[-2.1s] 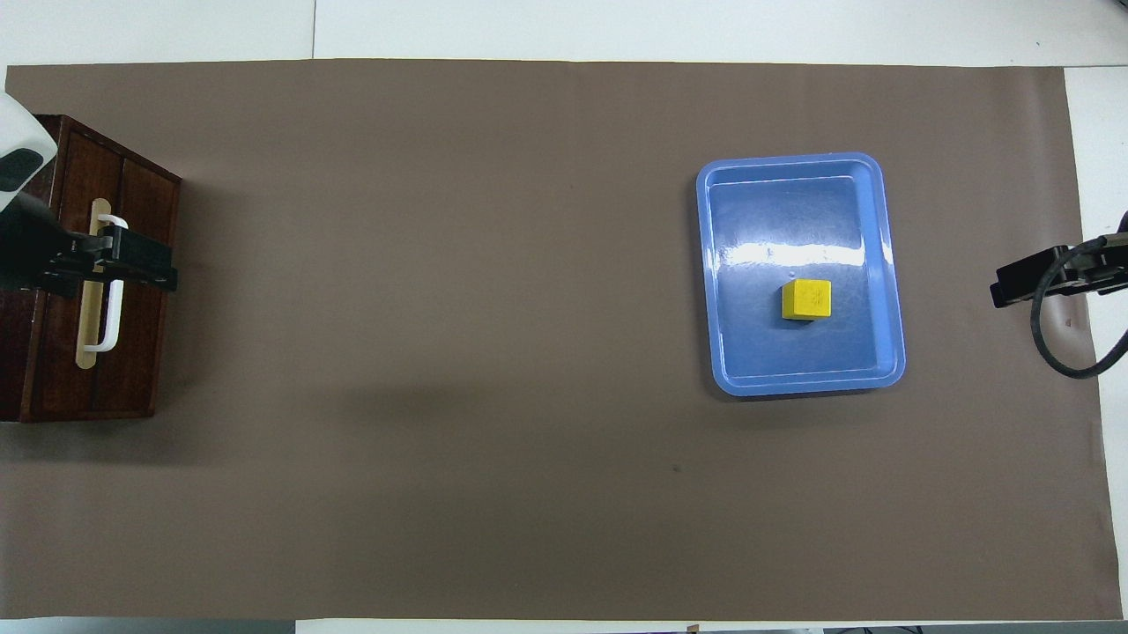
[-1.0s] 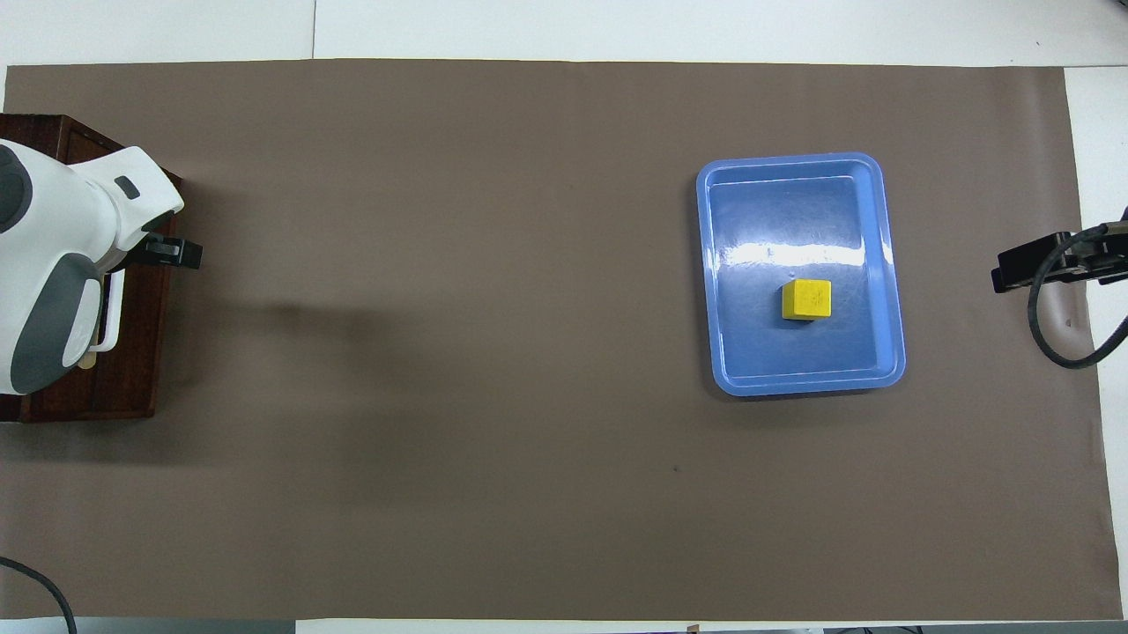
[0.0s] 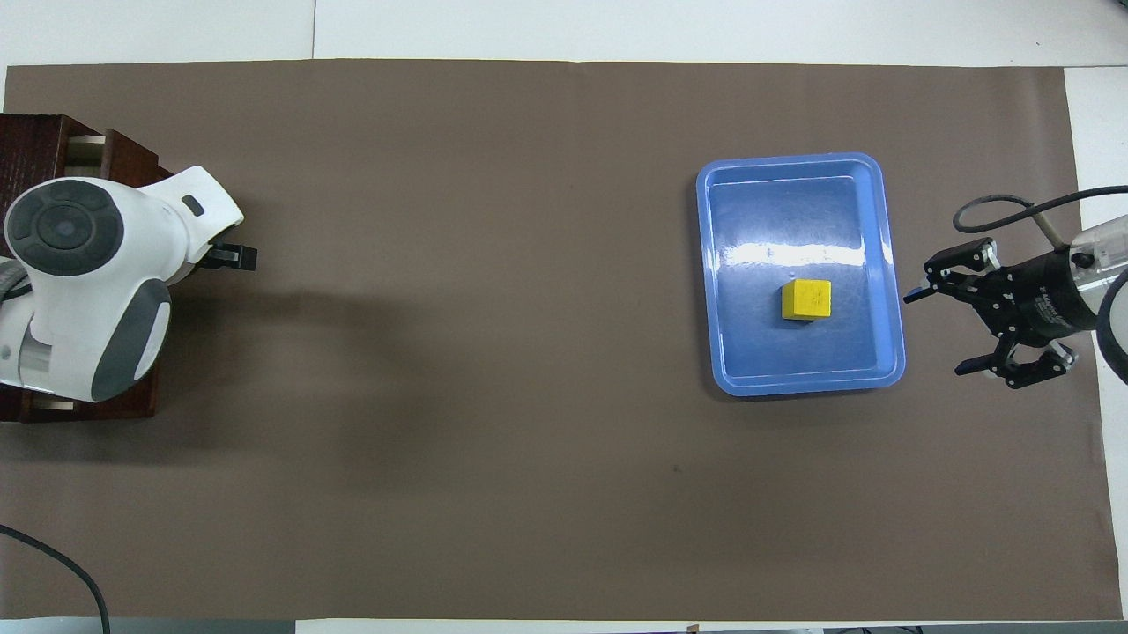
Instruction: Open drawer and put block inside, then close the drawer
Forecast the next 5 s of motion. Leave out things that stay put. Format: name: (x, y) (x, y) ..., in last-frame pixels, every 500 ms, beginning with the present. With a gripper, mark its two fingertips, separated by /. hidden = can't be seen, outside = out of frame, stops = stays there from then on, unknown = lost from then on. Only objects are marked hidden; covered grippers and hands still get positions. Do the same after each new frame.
yellow block: (807, 299) (807, 299) (807, 299) (807, 299) (807, 299) (807, 299) (803, 304) (796, 311) (777, 293) (712, 286) (616, 308)
wooden drawer with white handle: (64, 276) (127, 278) stops
robot's left gripper: (233, 253)/(156, 243) (295, 261)/(220, 253) (276, 238)/(192, 240) (330, 219)/(265, 279) (412, 250)/(399, 336) (419, 259)/(427, 339) (431, 257)/(438, 335) stops
robot's right gripper: (956, 364)/(908, 299) (877, 360)/(855, 292) (853, 350)/(839, 286) (838, 337)/(827, 274) (830, 340)/(818, 278) (829, 339)/(816, 278) (825, 338)/(814, 282) (809, 329)/(801, 293) (804, 307)/(794, 270) (728, 299)/(714, 257) (633, 326)/(620, 283)

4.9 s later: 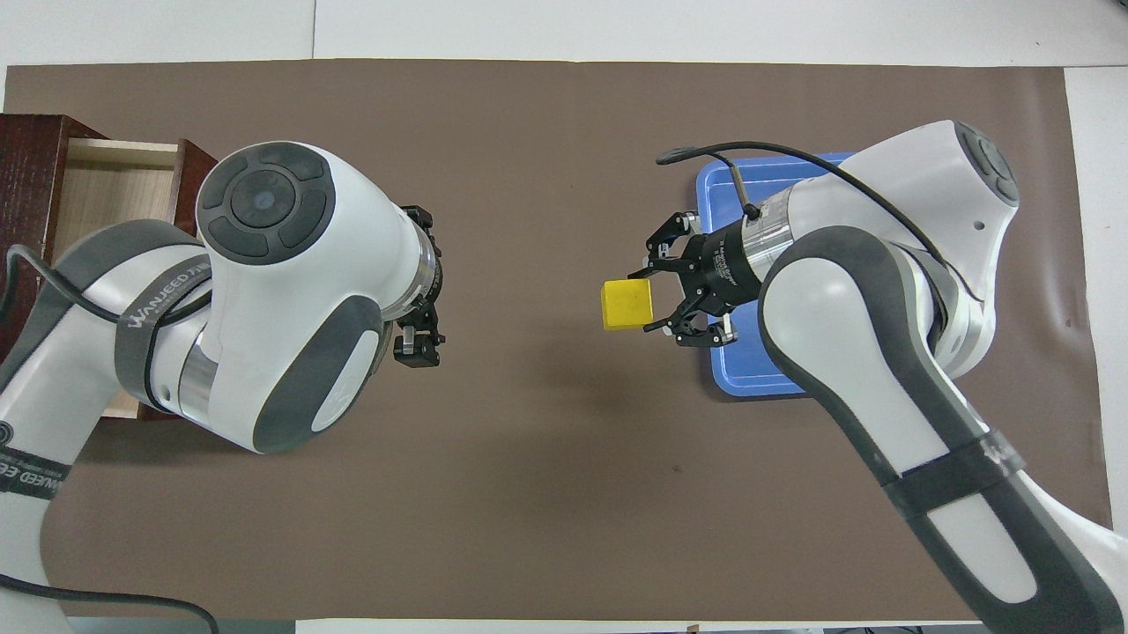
yellow block: (628, 305) (563, 323) (560, 324) (562, 324) (559, 324) (546, 322) (479, 303) (273, 287) (127, 287) (92, 292) (102, 304)
robot's left gripper: (430, 253)/(435, 332) (504, 268)/(505, 345) (526, 272)/(531, 348) (543, 288)/(548, 358) (547, 300)/(550, 343) (535, 301)/(539, 344) (485, 286)/(487, 329) (255, 258)/(252, 309) (87, 255)/(76, 306) (91, 267)/(82, 315) (82, 273)/(77, 317)
robot's right gripper: (648, 323)/(634, 280) (581, 344)/(568, 300) (582, 343)/(569, 300) (583, 343)/(571, 299) (583, 346)/(571, 302) (588, 347)/(572, 282) (616, 330)/(601, 253) (717, 306)/(690, 228) (845, 311)/(789, 247) (968, 302)/(889, 270) (1076, 264)/(981, 277)

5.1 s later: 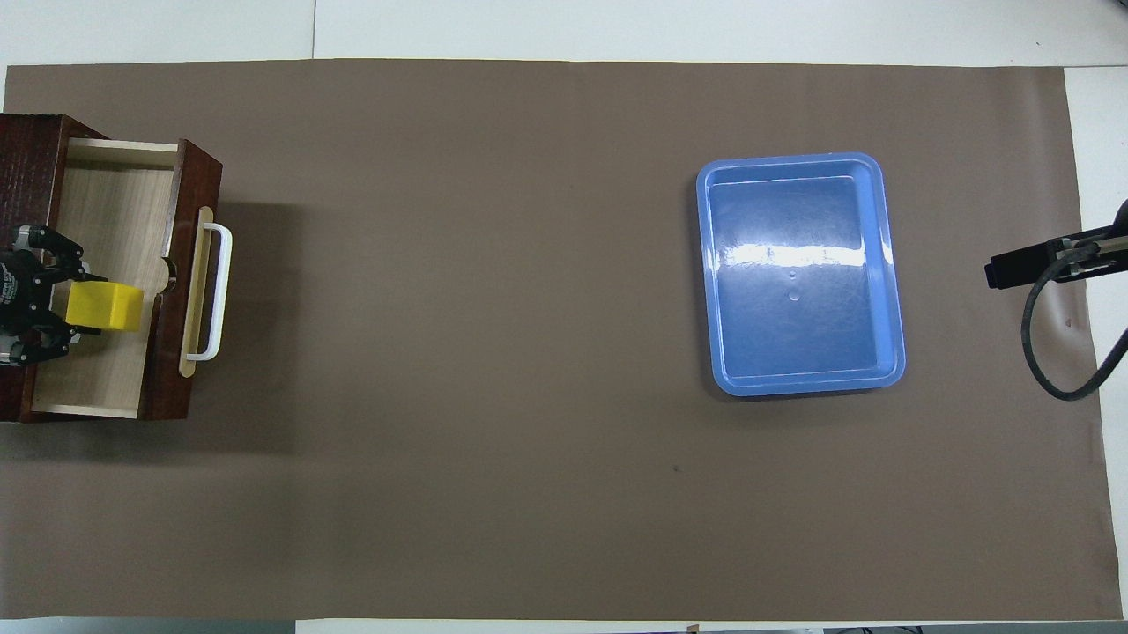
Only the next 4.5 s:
wooden drawer with white handle: (127, 278) (127, 278) (127, 278) (120, 278) (42, 277) stops
robot's left gripper: (94, 281)/(88, 324) (109, 288)/(103, 335) (131, 225)/(118, 306) (187, 240)/(174, 312) (78, 240)/(64, 314) (77, 239)/(46, 316) (167, 296)/(81, 348) (174, 282)/(83, 311) (167, 290)/(75, 310) (146, 285)/(54, 307)
robot's right gripper: (1093, 257)/(996, 274) (1083, 262)/(991, 277) (1076, 273)/(985, 286) stops

